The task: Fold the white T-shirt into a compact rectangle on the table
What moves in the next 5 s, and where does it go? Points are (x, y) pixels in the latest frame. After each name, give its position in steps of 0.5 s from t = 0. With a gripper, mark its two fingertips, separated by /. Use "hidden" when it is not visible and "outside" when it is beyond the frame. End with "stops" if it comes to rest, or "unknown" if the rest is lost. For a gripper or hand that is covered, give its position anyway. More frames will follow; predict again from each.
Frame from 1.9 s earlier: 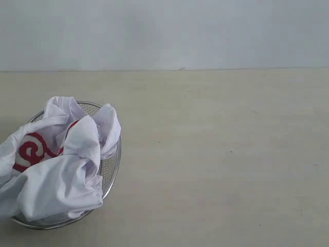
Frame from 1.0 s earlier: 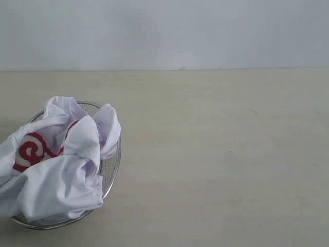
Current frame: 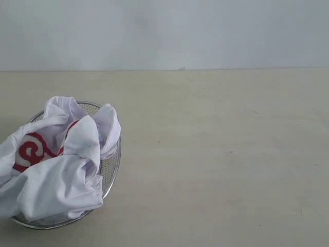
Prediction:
white T-shirt with red lettering: (58, 162) (58, 162) (58, 162) (58, 162) (58, 162) (58, 162) (58, 160) (57, 134) stops
wire mesh basket: (62, 165) (62, 165) (62, 165) (62, 165) (62, 165) (62, 165) (63, 164) (66, 160) stops
robot's left gripper: outside outside (1, 108)/(34, 113) (20, 117)/(48, 128) (39, 118)/(65, 126) (44, 132)/(60, 138) (48, 124)/(50, 125) (37, 73)/(39, 73) (33, 73)/(36, 74) stops

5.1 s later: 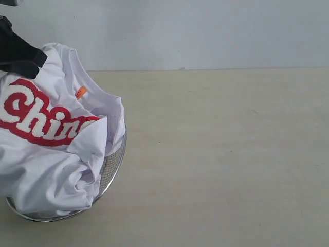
white T-shirt with red lettering: (55, 133) (55, 133) (55, 133) (55, 133) (55, 133) (55, 132) (56, 127) (60, 111) (66, 98) (75, 92) (99, 103)
robot's left gripper: (33, 75)/(36, 76) (34, 75)/(36, 76) (34, 75)/(37, 75) (36, 75)/(38, 75) (36, 76)/(38, 76) (36, 76)/(38, 76) (29, 63)/(31, 64) (17, 42)/(20, 43) (19, 10)/(22, 10) outside (93, 18)/(95, 19)
robot's right gripper: outside (248, 78)/(248, 78) (142, 103)/(165, 103) (98, 105)/(124, 108) (97, 120)/(122, 119) (100, 122)/(101, 122) (96, 94)/(97, 94) (108, 71)/(109, 71) (114, 35)/(114, 35) (135, 18)/(135, 18) (199, 23)/(199, 23)

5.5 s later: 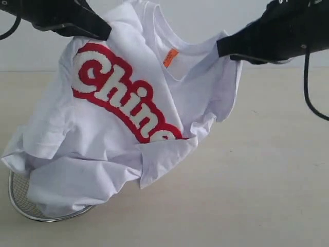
white T-shirt with red lettering: (122, 113) (116, 152) (116, 150) (116, 150) (116, 150) (124, 148) (131, 147) (131, 145) (143, 141) stops
wire mesh basket: (70, 160) (70, 160) (70, 160) (70, 160) (71, 160) (83, 159) (90, 157) (79, 155) (68, 152) (65, 153) (65, 153)
robot's left gripper: (107, 33)/(109, 34) (89, 48)/(108, 55) (50, 63)/(56, 67) (55, 116)/(60, 119) (57, 126)/(62, 130) (55, 126)/(60, 129) (57, 145)/(60, 147) (40, 151)/(43, 154) (25, 148)/(28, 150) (22, 146)/(25, 149) (27, 144)/(30, 146)
robot's right gripper: (231, 56)/(231, 56) (206, 100)/(238, 97) (191, 120)/(191, 120) (184, 129)/(184, 129) (189, 133)/(189, 133) (199, 130)/(199, 130) (212, 125)/(212, 125) (214, 125)/(214, 125) (228, 116)/(228, 116) (220, 103)/(220, 103) (152, 117)/(173, 117)

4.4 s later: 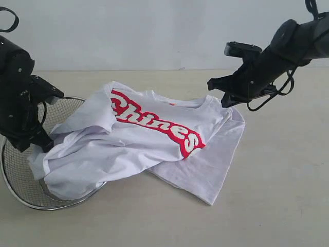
white T-shirt with red lettering: (141, 142) (141, 142) (141, 142) (141, 142) (145, 138) (155, 129) (164, 115) (174, 100) (183, 107) (192, 119) (195, 125)
wire mesh basket: (65, 153) (65, 153) (65, 153) (65, 152) (68, 152) (73, 153) (71, 152) (68, 152) (63, 151) (59, 150) (57, 149)
robot's left gripper: (21, 148)/(24, 150) (25, 144)/(28, 146) (33, 141)/(37, 143) (34, 140)/(38, 142) (35, 140)/(38, 142) (33, 141)/(36, 143) (26, 142)/(29, 144) (12, 141)/(15, 143) outside (1, 131)/(5, 132) (12, 112)/(16, 113)
robot's right gripper: (222, 105)/(222, 105) (171, 108)/(190, 111) (107, 148)/(127, 128) (103, 146)/(122, 123) (114, 136)/(115, 135) (152, 76)/(153, 76) (179, 56)/(179, 56) (191, 33)/(192, 33) (206, 38)/(206, 37) (203, 72)/(205, 71) (192, 95)/(210, 87)

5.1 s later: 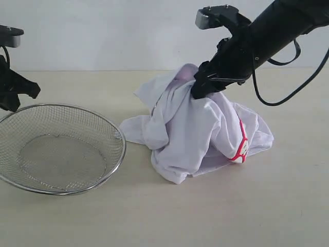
white T-shirt with red lettering: (195, 126) (195, 129) (195, 131) (196, 134) (196, 136) stops
wire mesh basket: (57, 149) (57, 149) (57, 149) (57, 149) (57, 149) (57, 149) (57, 149) (58, 147) (61, 144) (62, 143) (65, 142)
robot's left gripper: (12, 108)/(16, 109) (24, 157)/(28, 157) (22, 172)/(26, 171) (20, 158)/(24, 156) (19, 181)/(31, 171) (6, 184)/(27, 166) outside/(0, 165) outside/(5, 162) outside/(2, 155) (8, 145)/(10, 144) (7, 160)/(9, 159)
robot's right gripper: (191, 95)/(209, 88) (188, 111)/(206, 105) (183, 92)/(202, 88) (135, 73)/(153, 66) (113, 107)/(126, 100) (98, 132)/(111, 124) (100, 134)/(113, 126) (101, 137)/(114, 129) (100, 138)/(114, 131) (99, 100)/(115, 94) (121, 88)/(137, 82)

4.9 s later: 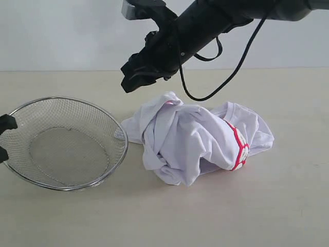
wire mesh basket: (63, 143) (73, 138) (66, 145) (58, 157) (51, 158) (45, 154) (42, 135) (40, 125) stops
robot's left gripper: (4, 157)/(6, 155) (34, 155)/(36, 154) (54, 176)/(56, 174) (39, 181)/(41, 179) (32, 142)/(34, 141) (41, 122)/(43, 121) (49, 95)/(51, 95) (58, 75)/(60, 74) (67, 62)/(68, 62) (128, 99)/(129, 99) (122, 81)/(123, 81)
robot's right gripper: (121, 88)/(137, 82) (121, 90)/(137, 84) (122, 91)/(137, 85) (122, 93)/(137, 88) (133, 103)/(144, 100) (162, 105)/(162, 105) (184, 136)/(184, 136) (186, 142)/(186, 142) (200, 122)/(200, 122) (251, 108)/(251, 108) (234, 113)/(234, 113)

